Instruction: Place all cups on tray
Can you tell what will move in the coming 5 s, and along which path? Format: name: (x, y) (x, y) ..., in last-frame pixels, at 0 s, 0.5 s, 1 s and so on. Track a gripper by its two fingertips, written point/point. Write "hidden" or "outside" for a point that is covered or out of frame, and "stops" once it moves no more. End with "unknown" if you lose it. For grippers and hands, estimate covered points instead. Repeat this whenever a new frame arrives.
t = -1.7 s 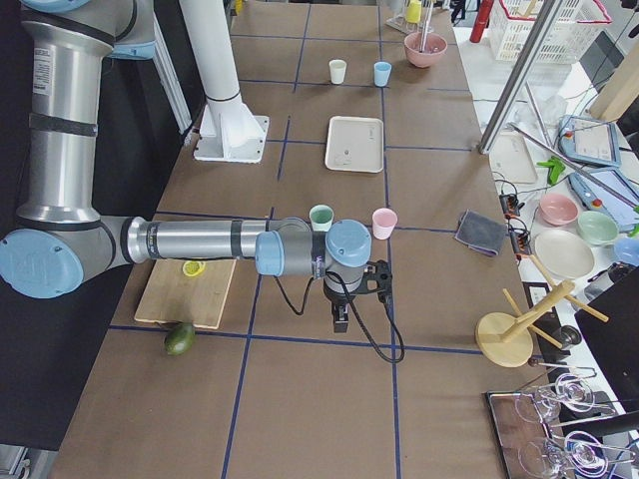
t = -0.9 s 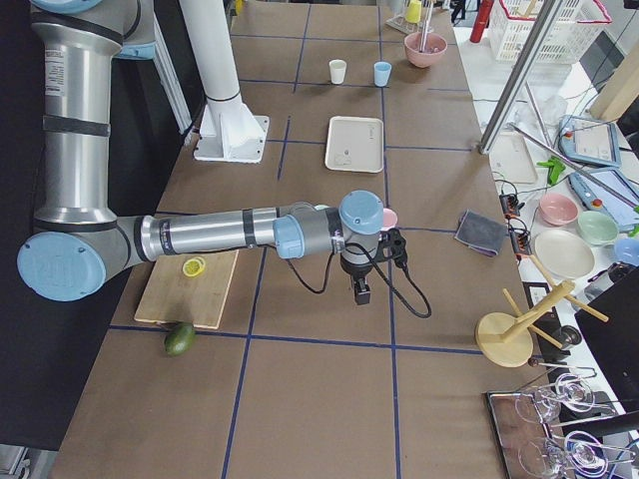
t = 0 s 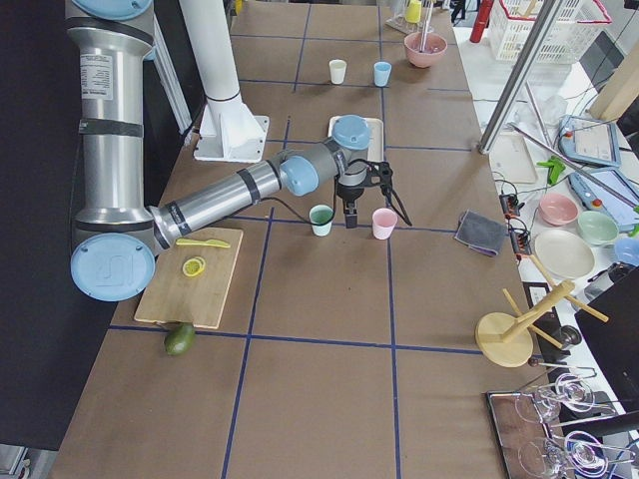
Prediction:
green cup: (321, 220) (321, 220) (321, 220) (321, 220) (321, 220) (323, 216) (330, 190) (335, 173) (340, 156) stops
robot's right gripper: (347, 200)/(350, 227) (339, 179)/(337, 201) (333, 190)/(330, 211) (328, 208)/(326, 231) (323, 217)/(321, 239) (321, 224)/(321, 230) (328, 197)/(328, 198) (342, 157)/(342, 158) (340, 151)/(340, 152) (335, 156)/(333, 159) (354, 149)/(347, 163)

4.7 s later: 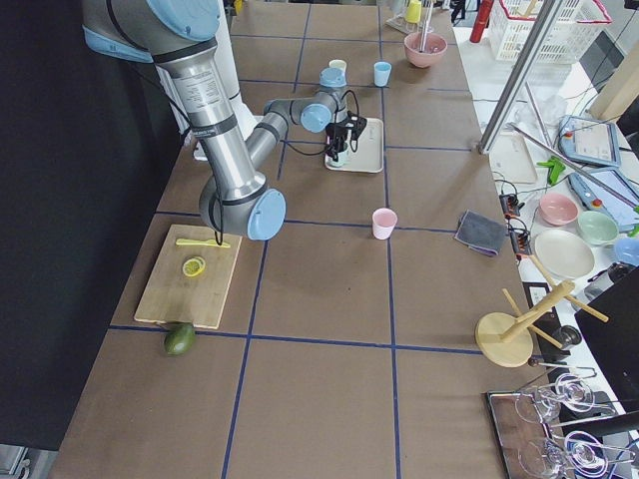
blue cup: (382, 74) (382, 74) (382, 74) (382, 74) (382, 74) (382, 74) (382, 81) (382, 93) (382, 105) (375, 113) (370, 119)
robot's left gripper: outside outside/(361, 2) (368, 13)/(367, 21) (376, 26)/(377, 36) (384, 47)/(388, 57) (379, 59)/(383, 68) (381, 66)/(382, 69) (386, 74)/(386, 75) (378, 99)/(378, 99) (367, 112)/(367, 112) (362, 100)/(368, 107)
robot's right gripper: (340, 154)/(336, 161) (363, 153)/(356, 171) (368, 195)/(368, 218) (345, 259)/(353, 288) (337, 270)/(346, 300) stops

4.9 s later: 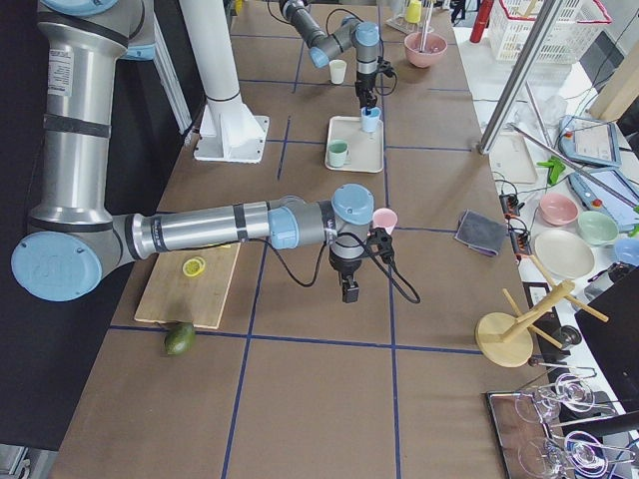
pink cup: (383, 224) hidden hidden hidden (383, 224) (383, 224) (383, 216) (380, 189) (377, 161) (371, 151) (369, 152)
robot's left gripper: (363, 107)/(368, 113) (355, 72)/(361, 84) (351, 61)/(355, 73) stops
robot's right gripper: (338, 269)/(347, 299) (354, 259)/(358, 289) (394, 232)/(392, 259) (395, 213)/(394, 236) (387, 213)/(387, 235) (380, 220)/(380, 239) (382, 222)/(382, 225) (383, 193)/(383, 194) (375, 163)/(374, 164) (365, 155)/(364, 156) (367, 154)/(364, 160)

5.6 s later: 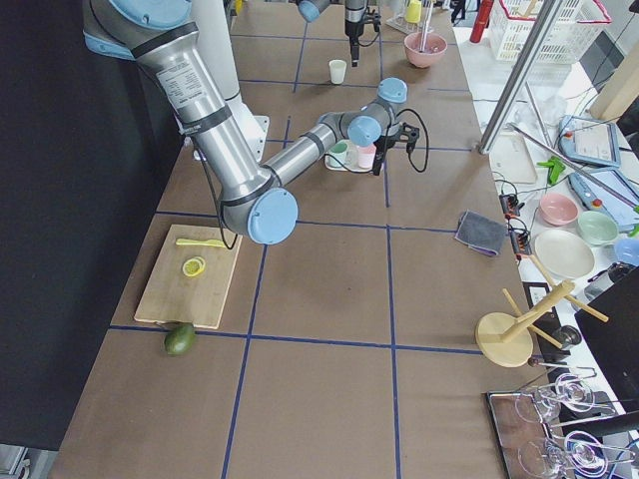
cream cup: (337, 72) (337, 72) (337, 72) (337, 72) (337, 72) (337, 72) (340, 72) (343, 76) (345, 105) (340, 115) (339, 117)
robot's left gripper: (352, 53)/(354, 65) (346, 42)/(346, 53) (344, 46)/(346, 57) (341, 51)/(343, 62) (338, 59)/(340, 69) (338, 63)/(341, 72) (339, 68)/(340, 68) (345, 72)/(346, 72) (342, 98)/(342, 99) (338, 110)/(338, 110) (338, 84)/(345, 94)
robot's right gripper: (382, 155)/(376, 174) (379, 191)/(379, 215) (377, 200)/(378, 224) (376, 202)/(376, 227) stops

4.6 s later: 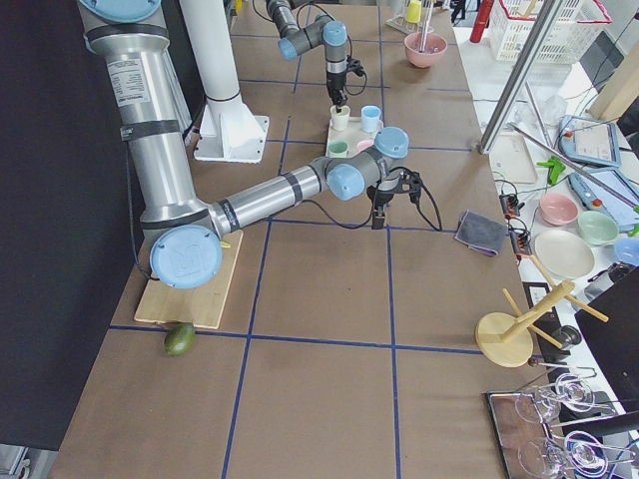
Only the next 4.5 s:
robot's left gripper: (337, 109)/(339, 111) (339, 77)/(345, 88) (352, 33)/(351, 44) outside/(360, 7) outside outside stops
robot's right gripper: (375, 203)/(375, 227) (374, 206)/(375, 231) (375, 231)/(379, 258) (364, 273)/(374, 304) (341, 298)/(350, 332) (341, 299)/(347, 334) (340, 301)/(345, 335) stops

